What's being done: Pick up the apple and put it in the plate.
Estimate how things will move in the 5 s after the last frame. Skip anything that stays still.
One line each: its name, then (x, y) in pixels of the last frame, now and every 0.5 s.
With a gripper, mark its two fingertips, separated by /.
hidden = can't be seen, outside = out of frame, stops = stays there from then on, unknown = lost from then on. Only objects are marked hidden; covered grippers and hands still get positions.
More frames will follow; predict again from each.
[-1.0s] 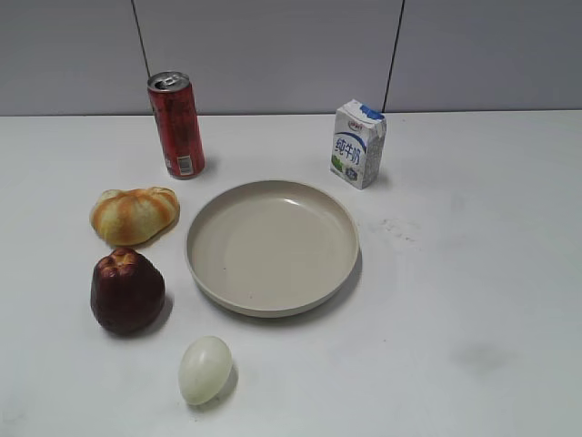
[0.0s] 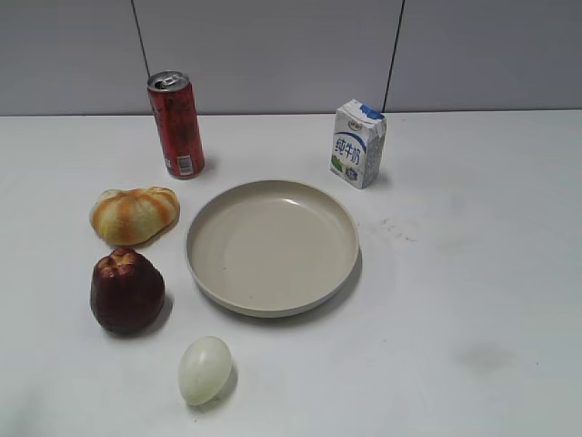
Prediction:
dark red apple: (127, 290) (126, 289) (124, 287) (142, 262) (227, 172) (247, 231) stops
black robot gripper: outside outside outside (166, 271)/(119, 252) (249, 181)/(203, 165) (268, 236)/(225, 221) (216, 112)/(160, 92) outside outside outside outside

